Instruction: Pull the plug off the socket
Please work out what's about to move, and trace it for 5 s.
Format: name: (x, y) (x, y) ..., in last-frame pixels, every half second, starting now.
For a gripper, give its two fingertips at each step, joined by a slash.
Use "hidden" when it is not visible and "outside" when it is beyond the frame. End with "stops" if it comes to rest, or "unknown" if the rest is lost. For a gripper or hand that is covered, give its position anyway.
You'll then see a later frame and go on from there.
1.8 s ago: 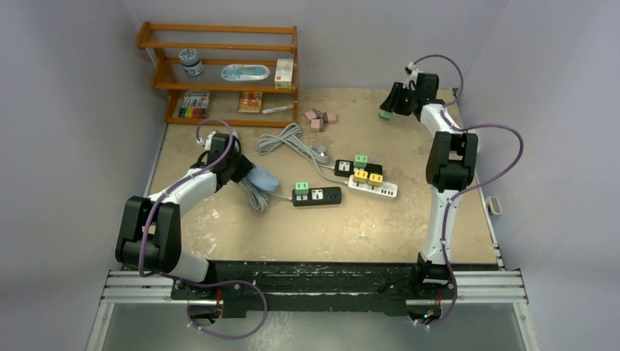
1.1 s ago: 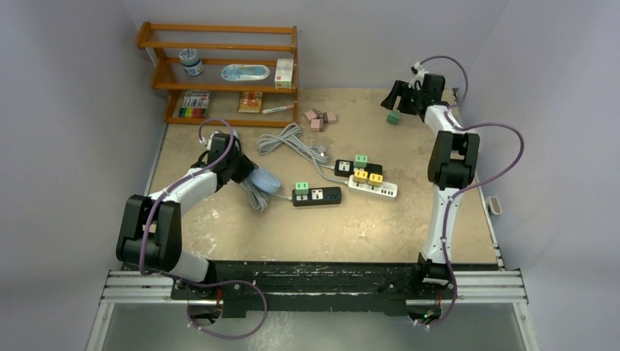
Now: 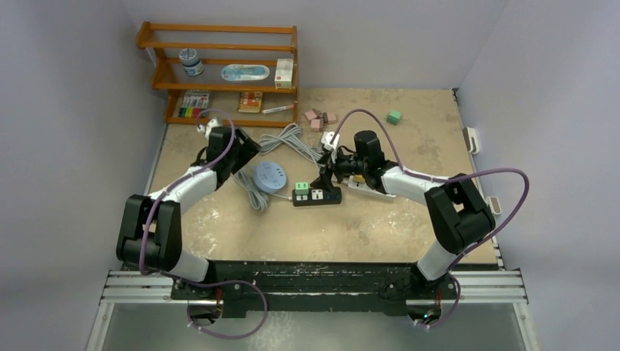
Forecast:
green cube plug: (301, 188) (301, 188) (295, 184) (286, 174) (284, 164) (280, 160) (278, 160) (278, 156) (325, 129) (379, 124) (410, 129)
black power strip: (317, 196) (316, 196) (310, 197) (296, 191) (292, 179) (288, 178) (284, 180) (276, 184) (268, 190) stops
robot's left gripper: (245, 159)/(259, 146) (239, 154)/(260, 143) (260, 182)/(281, 173) (265, 178)/(284, 165) (258, 180)/(278, 165) (266, 185)/(282, 169) (273, 173)/(277, 169) (266, 179)/(271, 173) (255, 186)/(260, 180) (256, 189)/(262, 183) (242, 172)/(260, 159)
robot's right gripper: (310, 184)/(316, 163) (301, 195)/(304, 175) (292, 185)/(293, 181) (281, 170)/(284, 167) (282, 155)/(285, 153) (277, 153)/(280, 151) (275, 153)/(279, 152) (275, 154)/(279, 152) (297, 140)/(300, 137) (384, 110)/(387, 112) (412, 122)/(416, 126)

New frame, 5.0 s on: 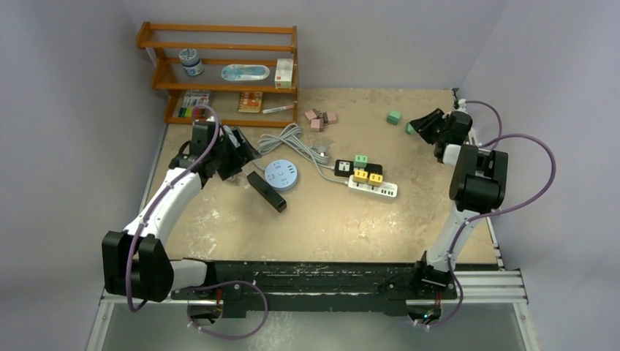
green cube plug: (360, 161) (360, 161) (360, 161) (360, 161) hidden hidden hidden hidden (380, 124) (384, 131) (389, 138)
black power strip: (358, 170) (358, 170) (358, 170) (358, 170) (358, 170) (355, 167) (353, 164) (351, 162) (350, 159) (346, 164) (343, 169)
robot's left gripper: (241, 168)/(260, 155) (255, 154)/(273, 141) (288, 162)/(305, 150) (316, 159)/(334, 149) (325, 166)/(342, 155) (328, 171)/(345, 159) (337, 161)/(341, 157) (333, 161)/(339, 155) (332, 162)/(338, 156) (313, 173)/(325, 165) (306, 172)/(319, 165)
robot's right gripper: (412, 122)/(417, 127) (379, 119)/(401, 118) (353, 149)/(372, 141) (352, 160)/(372, 155) (351, 162)/(367, 160) (352, 159)/(362, 157) (349, 153)/(358, 151) (326, 142)/(330, 138) (377, 120)/(385, 121) (393, 118)/(401, 121) (393, 112)/(406, 118)

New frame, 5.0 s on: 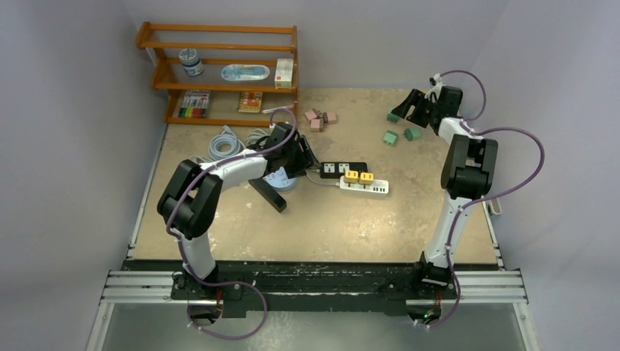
yellow cube plug: (351, 176) (351, 176) (351, 176) hidden hidden hidden hidden (314, 135) (345, 113) (358, 116) (357, 130)
yellow cube plug: (366, 178) (366, 178) (366, 178) (366, 178) (366, 178) (358, 186) (332, 188) (322, 197) stops
white power strip: (364, 185) (364, 185) (364, 185) (364, 186) (364, 186) (354, 195) (325, 194) (312, 203) stops
robot's left gripper: (306, 172)/(319, 165) (296, 173)/(309, 166) (293, 176)/(305, 170) (294, 179)/(307, 172) (296, 180)/(308, 174) (296, 180)/(309, 174) (298, 176)/(309, 170) (300, 176)/(301, 175) stops
robot's right gripper: (393, 112)/(406, 118) (358, 138)/(381, 129) (349, 168)/(366, 156) (345, 168)/(360, 154) (341, 183)/(352, 166) (340, 181)/(343, 176) (305, 177)/(307, 171) (291, 161)/(292, 155) (345, 100)/(349, 98) (354, 109)/(358, 109) (350, 126)/(353, 126)

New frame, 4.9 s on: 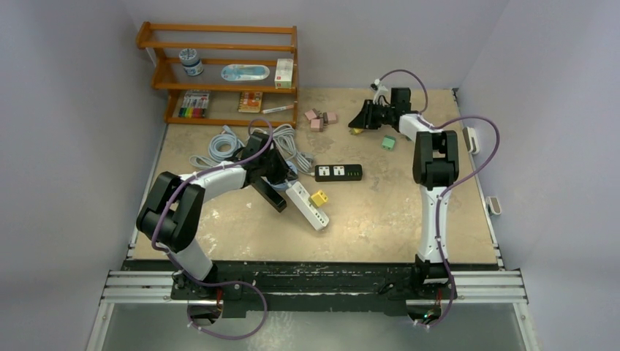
yellow cube plug: (319, 199) (319, 199) (319, 199) (318, 198) (318, 194) (319, 176) (336, 143) (345, 140) (348, 130) stops
white power strip: (308, 206) (308, 206) (308, 206) (308, 206) (309, 204) (315, 189) (312, 197) (316, 207) stops
robot's left gripper: (296, 177)/(297, 176) (296, 176)/(297, 175) (296, 177)/(297, 176) (297, 179)/(298, 178) (296, 179)/(297, 178) (300, 170)/(301, 169) (295, 175)/(297, 174) (282, 174)/(295, 169) (255, 179)/(271, 177) (254, 175)/(270, 172) (254, 165)/(272, 162)
robot's right gripper: (350, 126)/(353, 126) (343, 123)/(359, 117) (325, 156)/(337, 139) (315, 195)/(320, 180) (317, 198)/(318, 195) (319, 170)/(322, 166) (333, 139)/(336, 135) (346, 145)/(350, 144) (344, 126)/(348, 125) (343, 129)/(352, 127) (344, 116)/(355, 112)

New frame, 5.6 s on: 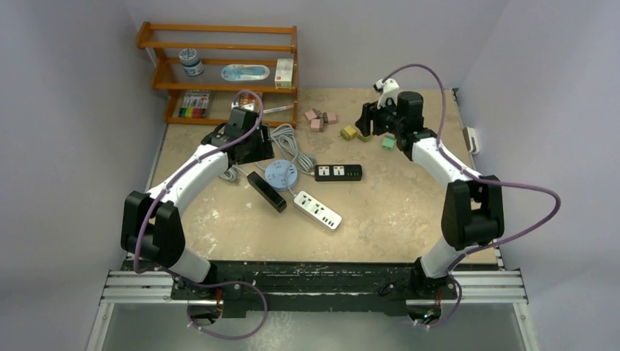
black power strip: (266, 192) (265, 195) (256, 200) (260, 201) (267, 201) (270, 182) (273, 163) (276, 147) stops
robot's left gripper: (255, 158)/(273, 155) (253, 189)/(270, 185) (252, 199)/(259, 196) (262, 199)/(264, 193) (267, 200)/(267, 186) (248, 146)/(261, 133) (239, 169)/(259, 156) (241, 171)/(262, 158) stops
robot's right gripper: (355, 123)/(369, 117) (314, 183)/(329, 166) (299, 208)/(311, 188) (299, 210)/(310, 190) (298, 189)/(313, 172) (369, 115)/(393, 118) (390, 122)/(411, 130) (385, 134)/(402, 139) (381, 140)/(394, 143) (387, 127)/(397, 129) (388, 121)/(402, 124)

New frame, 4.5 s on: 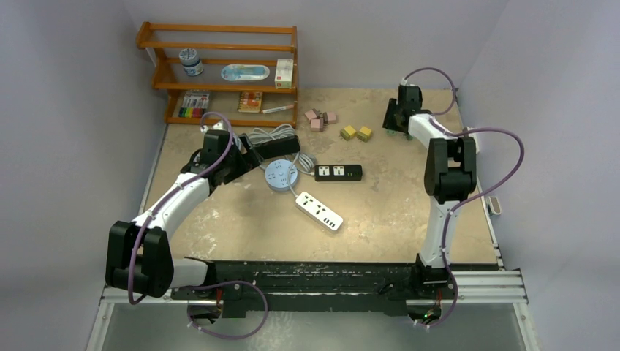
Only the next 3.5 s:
robot's left gripper: (241, 172)/(263, 160) (239, 174)/(261, 162) (240, 174)/(262, 161) (240, 174)/(262, 161) (240, 174)/(262, 161) (241, 175)/(263, 162) (238, 165)/(261, 152) (206, 134)/(234, 120)
robot's right gripper: (387, 125)/(397, 127) (388, 122)/(402, 124) (355, 105)/(376, 100) (340, 135)/(354, 129) (342, 134)/(354, 129) (351, 135)/(364, 131) (352, 110)/(374, 104) (372, 116)/(398, 112)

